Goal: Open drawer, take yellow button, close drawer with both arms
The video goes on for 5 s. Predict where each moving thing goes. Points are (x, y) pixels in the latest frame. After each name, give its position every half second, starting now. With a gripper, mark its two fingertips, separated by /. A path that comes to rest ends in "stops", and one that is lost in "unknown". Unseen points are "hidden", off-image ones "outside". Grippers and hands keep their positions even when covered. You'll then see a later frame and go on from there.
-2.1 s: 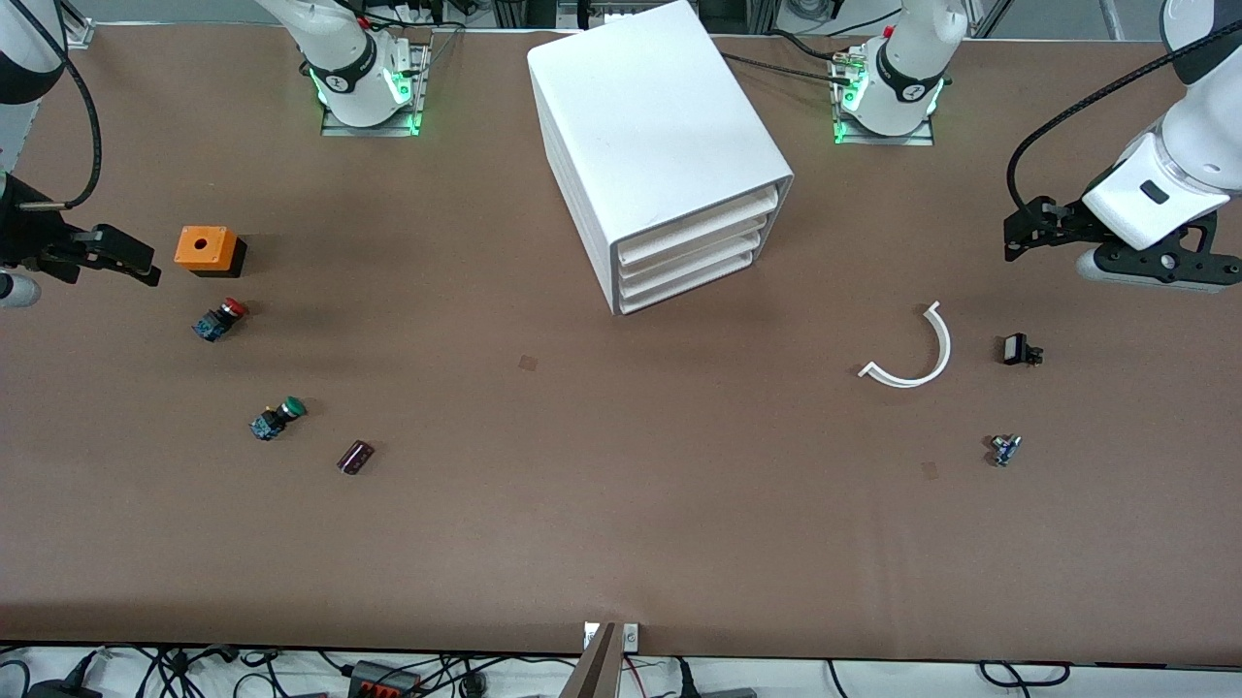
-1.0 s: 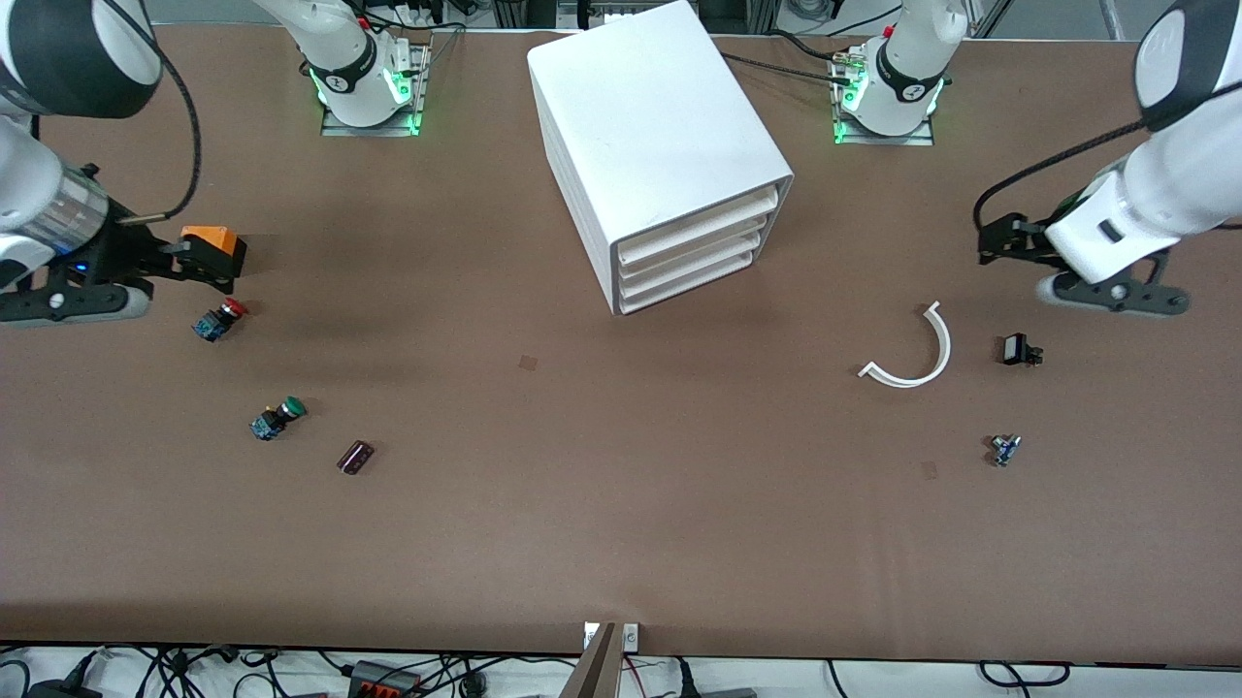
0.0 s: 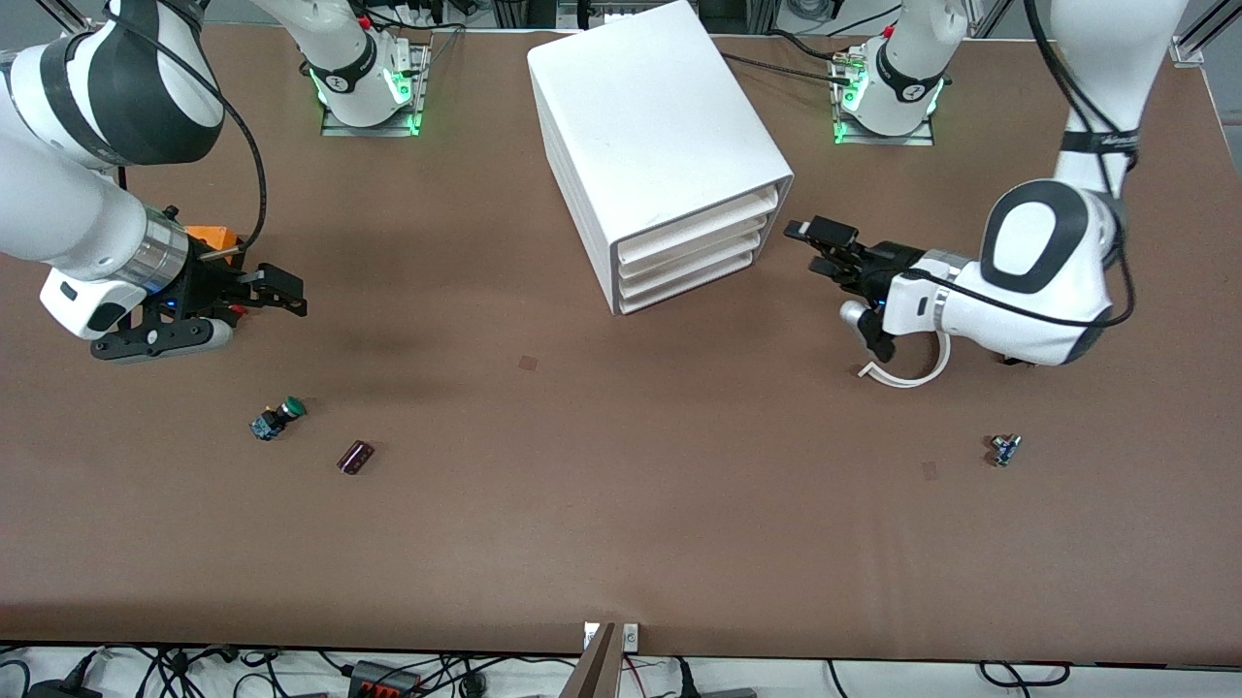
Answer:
white top drawer: (662, 144) (662, 144) (662, 144) (675, 173) (688, 203) (698, 227) stops
robot's left gripper: (788, 229)/(811, 262) (760, 217)/(762, 244) (730, 202)/(728, 223) (723, 205)/(723, 210) (742, 241)/(741, 244) (762, 287)/(762, 291) (791, 301)/(797, 315) (856, 298)/(894, 311) (902, 308)/(958, 309) (914, 310)/(975, 309) (916, 310)/(977, 309)
robot's right gripper: (235, 321)/(300, 311) (240, 321)/(305, 310) (279, 318)/(342, 303) (345, 329)/(409, 307) (368, 339)/(430, 316) (433, 342)/(493, 313) (528, 325)/(590, 291) (637, 299)/(699, 272) (669, 291)/(728, 266) (683, 291)/(739, 268) (690, 297)/(734, 279)

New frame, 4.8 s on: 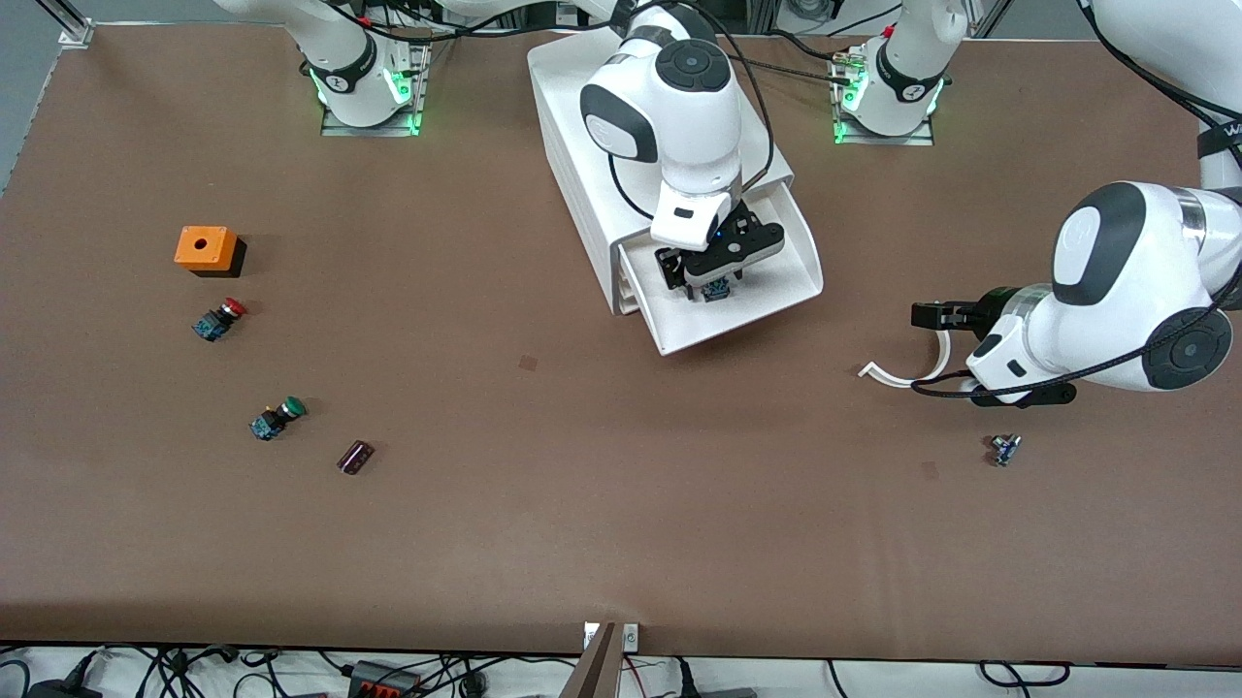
white top drawer: (702, 235) (702, 235) (702, 235) (702, 235) (702, 235) (702, 235) (692, 211) (678, 179) (663, 147) stops
yellow push button: (710, 271) (710, 272) (705, 277) (650, 296) (488, 342) (393, 369) (385, 375) (399, 375) (414, 376) stops
robot's left gripper: (916, 310)/(977, 309) (916, 310)/(977, 309) (915, 311)/(976, 310) (873, 316)/(937, 310) (797, 346)/(856, 332) (751, 345)/(806, 328) (705, 303)/(759, 286) (685, 269)/(739, 255) (676, 250)/(730, 237) (693, 265)/(750, 253) (818, 312)/(882, 307)
robot's right gripper: (690, 296)/(735, 277) (698, 296)/(728, 283) (701, 297)/(725, 287) (638, 314)/(667, 307) (460, 370)/(492, 367) (369, 393)/(396, 388) (379, 391)/(403, 386) (391, 386)/(414, 381) (403, 390)/(425, 385) (377, 403)/(427, 392) (324, 405)/(386, 394)

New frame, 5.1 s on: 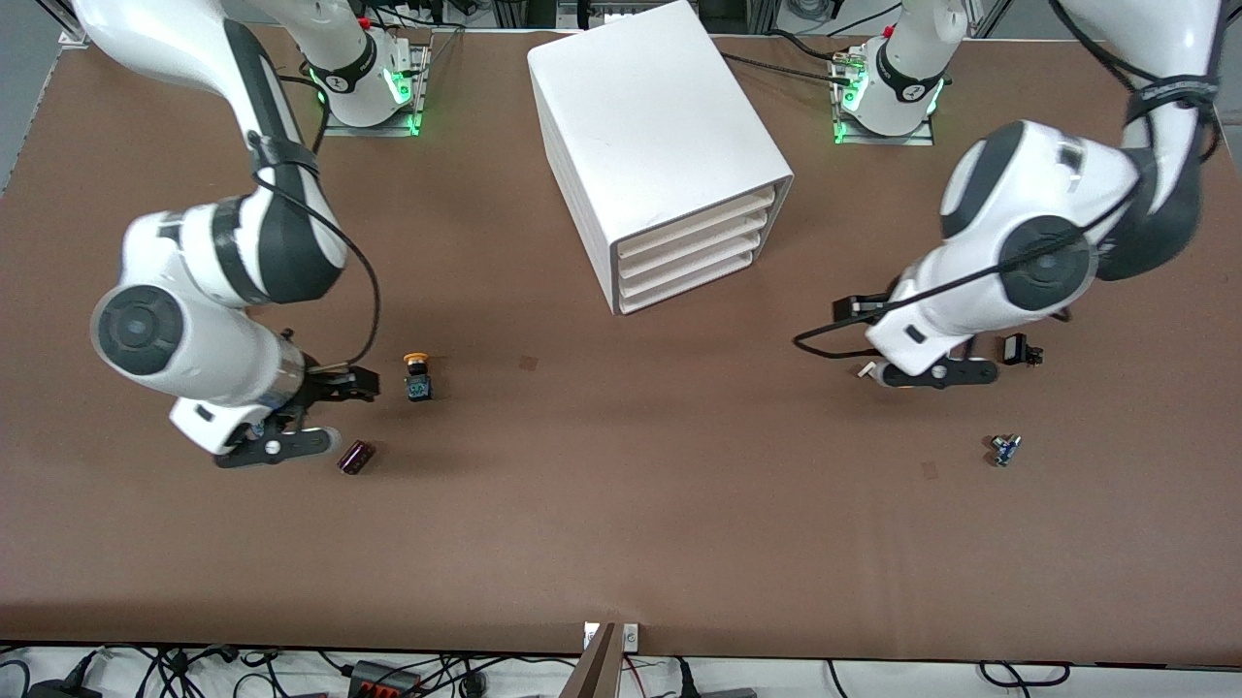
robot's left gripper: (846, 315)/(911, 313) (955, 298)/(1025, 310) (1036, 266)/(1114, 279) (1046, 266)/(1123, 277) (1045, 252)/(1123, 264) stops
robot's right gripper: (300, 405)/(364, 396) (197, 377)/(269, 374) (70, 355)/(145, 361) (36, 324)/(112, 333) (53, 298)/(128, 305) (71, 286)/(144, 291) (70, 274)/(143, 279) (73, 267)/(146, 273) (83, 269)/(156, 273) (88, 266)/(161, 270) (93, 263)/(167, 267)

